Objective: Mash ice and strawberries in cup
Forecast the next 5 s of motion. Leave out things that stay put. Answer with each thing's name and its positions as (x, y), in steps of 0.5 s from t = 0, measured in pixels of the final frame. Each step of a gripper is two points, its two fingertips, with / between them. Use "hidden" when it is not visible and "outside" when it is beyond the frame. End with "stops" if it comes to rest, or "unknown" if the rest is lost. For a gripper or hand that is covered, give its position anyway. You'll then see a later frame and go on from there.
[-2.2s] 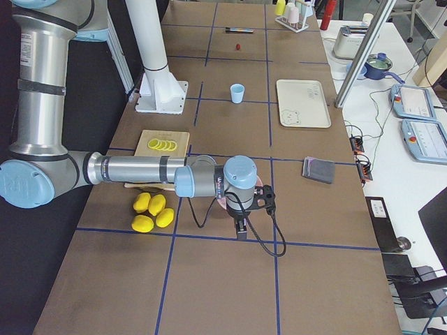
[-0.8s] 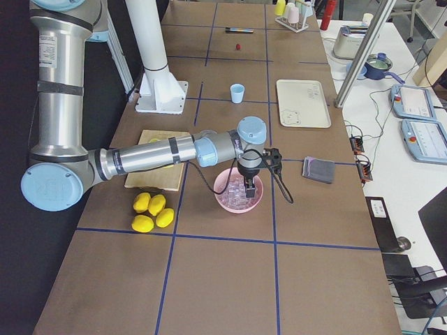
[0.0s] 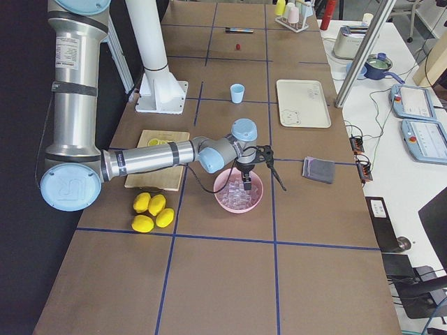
clear ice cube: (247, 189) (247, 189) (247, 189) (247, 189) (248, 184) (251, 173) (259, 144) (257, 110) (247, 94) (240, 85) (238, 89)
robot's right gripper: (244, 171)/(247, 188) (245, 176)/(248, 192) (244, 179)/(247, 194) (244, 180)/(246, 192) (244, 183)/(245, 188) (250, 169)/(251, 174) (261, 140)/(262, 145) (257, 107)/(258, 111) (247, 84)/(247, 87) (240, 84)/(240, 88) (239, 83)/(239, 89)

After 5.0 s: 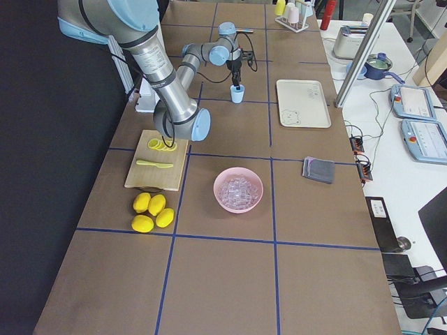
clear ice cube: (231, 192) (231, 192) (231, 192) (231, 192) (231, 192) (231, 192) (231, 192) (231, 191) (239, 173) (250, 149) (251, 119)
robot's right gripper: (239, 82)/(239, 89) (247, 80)/(246, 91) (250, 104)/(251, 118) (239, 143)/(243, 160) (233, 170)/(236, 189) (232, 177)/(234, 194) (230, 180)/(232, 195) (230, 184)/(231, 193) (232, 181)/(233, 186) (246, 150)/(247, 155) (255, 108)/(256, 112)

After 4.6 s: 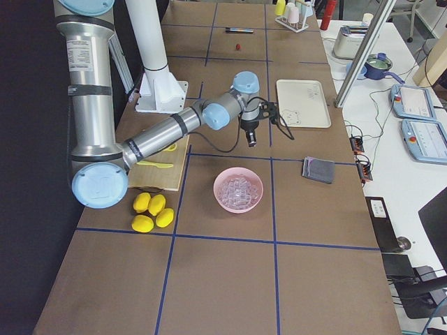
clear ice cube: (252, 144) (251, 112) (250, 91) hidden hidden hidden hidden hidden hidden hidden hidden
robot's right gripper: (250, 140)/(251, 145) (254, 103)/(255, 107) (247, 83)/(247, 87) (239, 80)/(239, 83) (237, 84)/(237, 87) (237, 78)/(238, 87) (248, 89)/(248, 101) (246, 126)/(251, 140) (236, 164)/(241, 181) (235, 184)/(240, 201) (238, 184)/(243, 200)

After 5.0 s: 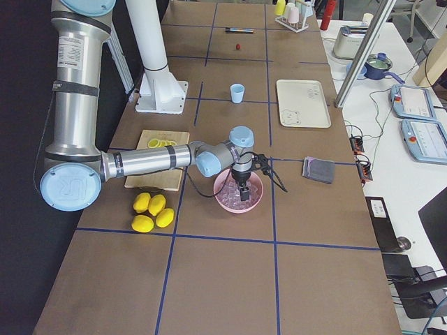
clear ice cube: (241, 197) (241, 197) (241, 197) (241, 197) (241, 196) (244, 183) (250, 161) (255, 138) (247, 105) (242, 87) (240, 78)
robot's right gripper: (238, 184)/(243, 200) (237, 184)/(242, 200) (237, 183)/(242, 199) (237, 184)/(241, 199) (236, 188)/(239, 198) (237, 189)/(239, 194) (243, 177)/(245, 182) (254, 136)/(255, 141) (247, 98)/(247, 102) (242, 79)/(241, 82) (241, 77)/(239, 83)

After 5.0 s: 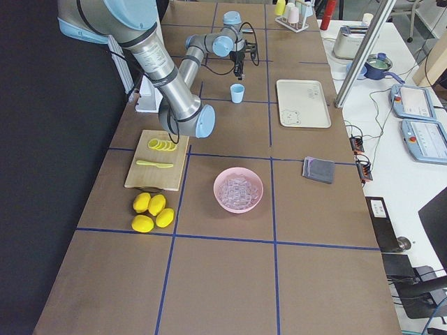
robot's left gripper: outside/(244, 1) outside/(244, 1) outside/(244, 1) outside outside outside/(257, 3) (254, 14)/(251, 19) (247, 33)/(245, 38) (244, 41)/(241, 47) (241, 44)/(239, 50) (239, 48)/(238, 50)
robot's right gripper: (241, 77)/(239, 83) (243, 74)/(240, 85) (263, 88)/(262, 100) (277, 123)/(281, 138) (263, 175)/(272, 195) (234, 211)/(239, 236) (227, 215)/(230, 241) stops

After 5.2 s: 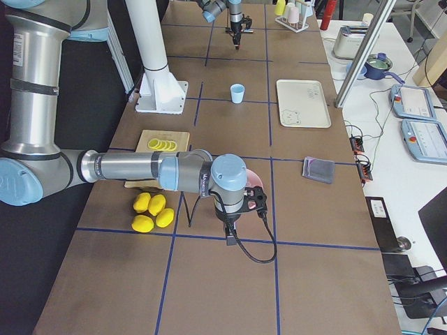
red strawberry: (238, 47) (243, 51) (245, 57) (243, 70) (241, 83) hidden hidden hidden hidden hidden hidden
robot's left gripper: (239, 48)/(238, 50) (244, 47)/(243, 49) (245, 59)/(244, 61) (242, 72)/(242, 75) (241, 76)/(241, 79) (242, 71)/(243, 80) (242, 64)/(240, 73) (249, 31)/(244, 39) (251, 1)/(245, 8) outside outside/(242, 1)

